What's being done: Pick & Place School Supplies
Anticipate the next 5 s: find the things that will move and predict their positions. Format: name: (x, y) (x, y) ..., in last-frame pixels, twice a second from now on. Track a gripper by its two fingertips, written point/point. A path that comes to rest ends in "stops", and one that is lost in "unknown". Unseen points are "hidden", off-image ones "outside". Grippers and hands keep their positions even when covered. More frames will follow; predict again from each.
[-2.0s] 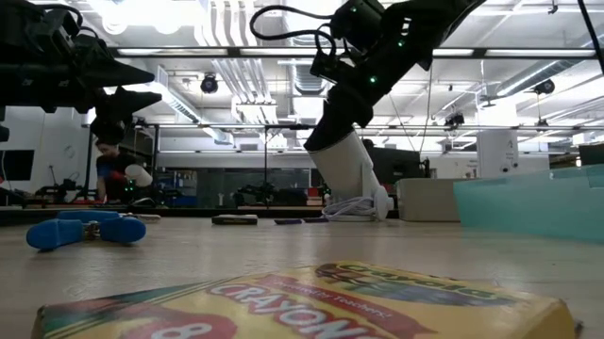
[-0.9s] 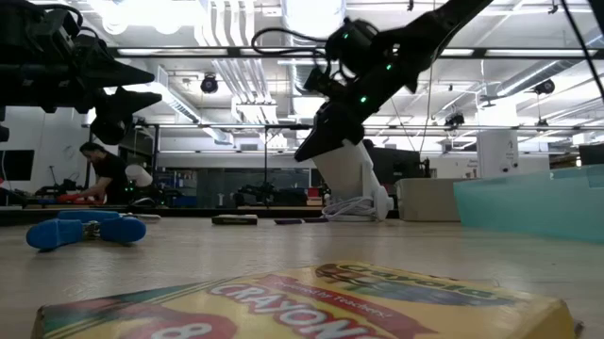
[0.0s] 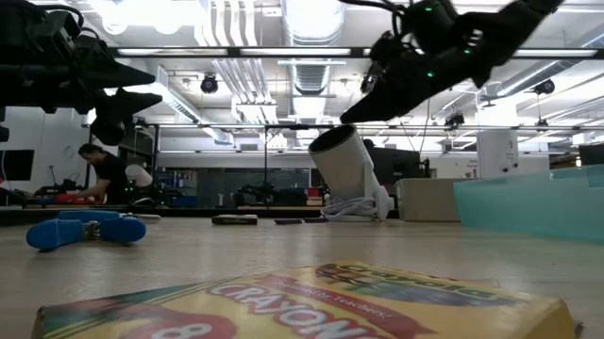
robot's left gripper: (161, 111)/(155, 94) (161, 112)/(155, 95) (161, 112)/(155, 95) (164, 109)/(158, 93) (169, 103)/(168, 92) (185, 130)/(185, 124) (224, 137)/(227, 135) (256, 154)/(261, 155) (269, 180)/(276, 184) (272, 184)/(281, 184) (275, 190)/(284, 191)
robot's right gripper: (344, 117)/(344, 119) (359, 100)/(358, 101) (355, 85)/(354, 89) stops

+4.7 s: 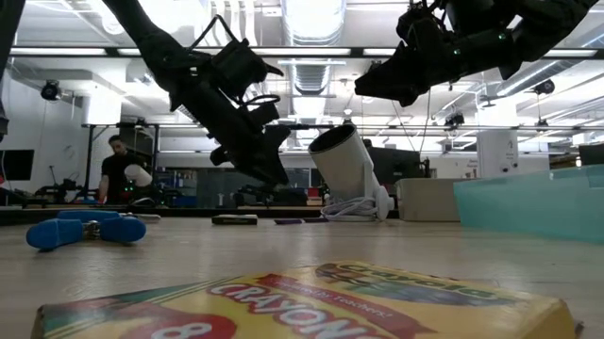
flat purple eraser: (288, 221) (288, 221) (289, 221) (290, 222) (297, 225) (304, 227) (308, 229) (310, 230) stops
robot's left gripper: (275, 180)/(285, 180) (282, 197)/(291, 199) (268, 203)/(277, 208) (270, 219)/(279, 224) (276, 226)/(283, 230) (284, 236)/(292, 239) (296, 236)/(303, 239) (268, 181)/(269, 184) (265, 206)/(264, 208) (276, 227)/(277, 229) (294, 231)/(296, 236)

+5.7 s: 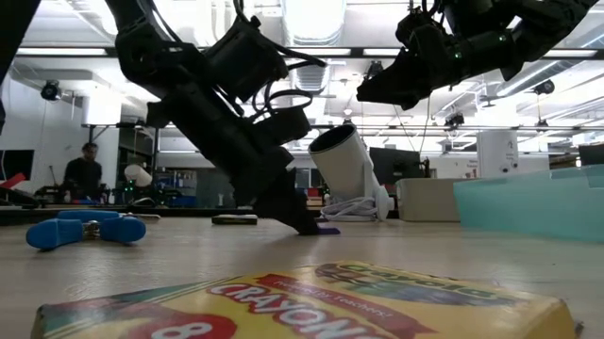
flat purple eraser: (319, 231) (328, 230) (336, 230) (340, 230) stops
robot's left gripper: (301, 251)/(304, 256) (306, 249)/(308, 253) (326, 233)/(327, 236) (332, 225)/(334, 228) (336, 221)/(339, 225) (324, 168)/(328, 169) (276, 75)/(275, 69) (217, 57)/(214, 51) (182, 82)/(177, 77) (169, 87)/(162, 81) (169, 88)/(162, 82)
robot's right gripper: (357, 90)/(356, 97) (357, 90)/(356, 97) (357, 91)/(356, 97) (357, 91)/(356, 97) (357, 91)/(357, 97) (357, 92)/(357, 98) (361, 97)/(360, 103) (368, 95)/(364, 103) (352, 122)/(348, 128) (348, 183)/(346, 186) (324, 215)/(324, 214)

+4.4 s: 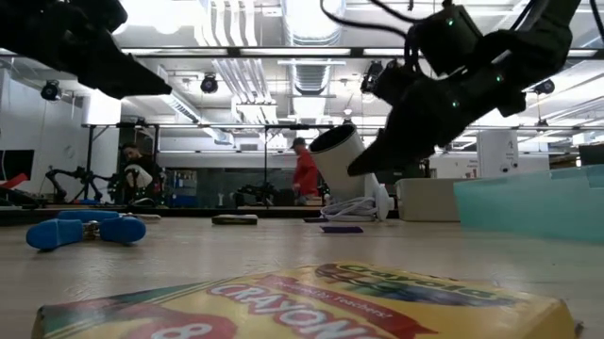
flat purple eraser: (342, 229) (342, 229) (342, 229) (342, 229) (342, 229) (343, 227) (353, 210) (378, 167) (402, 125) (423, 98) (431, 136)
robot's right gripper: (349, 172)/(348, 176) (326, 212)/(325, 211) (337, 228)/(336, 225) (343, 235)/(342, 234) (345, 237)/(345, 236) (346, 227)/(345, 227) (344, 194)/(343, 195) (371, 106)/(372, 107) (416, 69)/(418, 69) (424, 103)/(427, 103) (428, 138)/(431, 139)

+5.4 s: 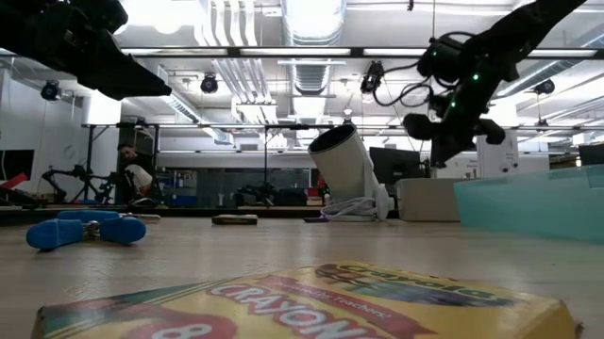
robot's left gripper: (169, 88)/(162, 81) (169, 88)/(162, 81) (169, 88)/(162, 82) (169, 88)/(162, 82) (169, 88)/(162, 82) (169, 88)/(162, 82) (189, 86)/(188, 81) (218, 119)/(223, 120) (267, 156)/(275, 158) (286, 183)/(294, 184) (304, 197)/(312, 198)
robot's right gripper: (432, 164)/(436, 164) (443, 194)/(447, 194) (444, 194)/(448, 194) (439, 194)/(450, 193) (429, 166)/(439, 166) (407, 115)/(412, 117) (389, 112)/(390, 114) (378, 111)/(379, 112) stops

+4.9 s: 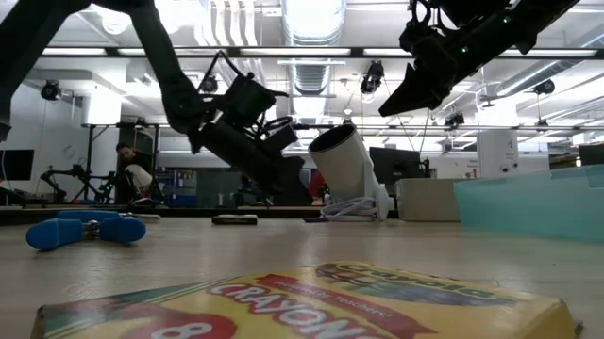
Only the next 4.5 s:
robot's left gripper: (301, 197)/(309, 198) (302, 211)/(310, 214) (299, 213)/(307, 215) (302, 216)/(307, 217) (302, 218)/(302, 218) (299, 220)/(299, 220) (320, 188)/(321, 188) (323, 200)/(323, 200) (315, 213)/(315, 213) (305, 222)/(305, 222)

